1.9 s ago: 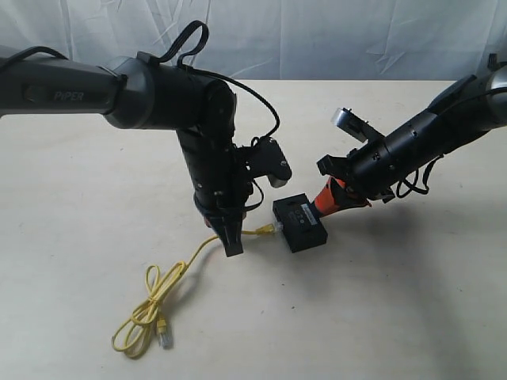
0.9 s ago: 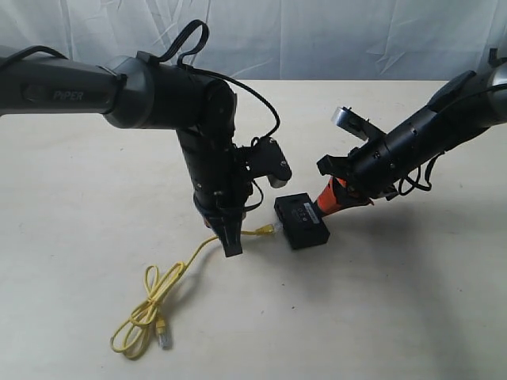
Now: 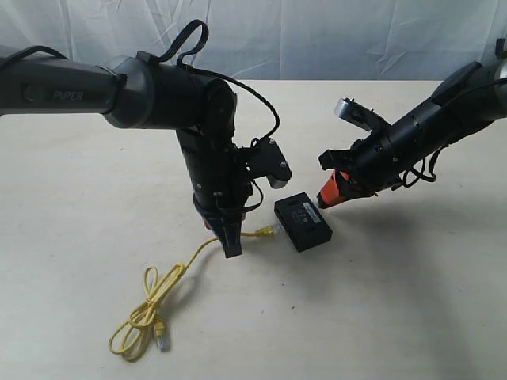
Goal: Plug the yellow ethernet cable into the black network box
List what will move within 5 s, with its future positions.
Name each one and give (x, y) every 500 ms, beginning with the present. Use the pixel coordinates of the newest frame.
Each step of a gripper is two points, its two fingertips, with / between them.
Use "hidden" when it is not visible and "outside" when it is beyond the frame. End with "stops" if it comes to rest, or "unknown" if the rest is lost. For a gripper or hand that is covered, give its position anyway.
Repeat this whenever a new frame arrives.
robot's left gripper: (231, 241)/(232, 243) (232, 242)/(232, 244) (232, 241)/(233, 243) (233, 241)/(233, 243) (233, 245)/(233, 247) (229, 241)/(230, 243) (231, 242)/(231, 244) (232, 237)/(233, 239) (238, 237)/(239, 239) stops

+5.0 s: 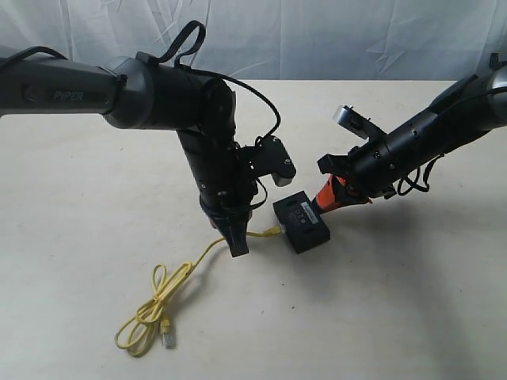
robot's left gripper: (242, 239)/(242, 241) (243, 239)/(244, 241) (246, 236)/(246, 238) (244, 228)/(247, 242) (199, 183)/(202, 188) (78, 93)/(79, 94) outside outside stops
robot's right gripper: (310, 209)/(310, 209) (311, 209)/(311, 209) (320, 211)/(320, 211) (316, 213)/(316, 213) (347, 185)/(347, 185) (416, 166)/(416, 166) outside outside outside outside outside

